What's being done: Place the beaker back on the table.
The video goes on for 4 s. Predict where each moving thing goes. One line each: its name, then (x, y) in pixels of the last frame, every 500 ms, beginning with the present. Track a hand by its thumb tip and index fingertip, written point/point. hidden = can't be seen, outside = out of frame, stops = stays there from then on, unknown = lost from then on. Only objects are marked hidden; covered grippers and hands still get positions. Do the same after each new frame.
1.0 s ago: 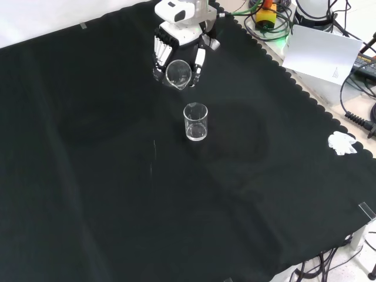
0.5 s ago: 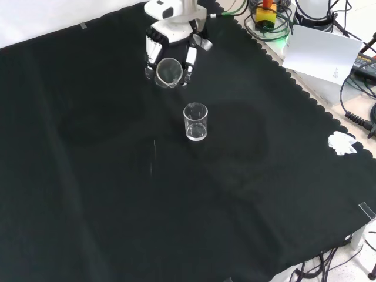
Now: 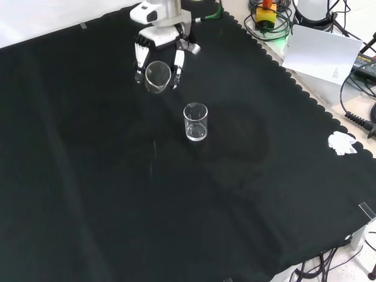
clear glass beaker: (157, 77) (154, 93) (152, 106) (150, 111) (150, 113) (150, 115) (147, 117) (140, 120) (140, 120)
white five-fingered robot hand: (175, 87)/(139, 81) (171, 101)/(136, 97) (169, 112)/(133, 110) (167, 116)/(134, 115) (165, 117)/(134, 118) (166, 119)/(134, 119) (163, 119)/(126, 118) (156, 112)/(113, 107) (158, 96)/(112, 88)

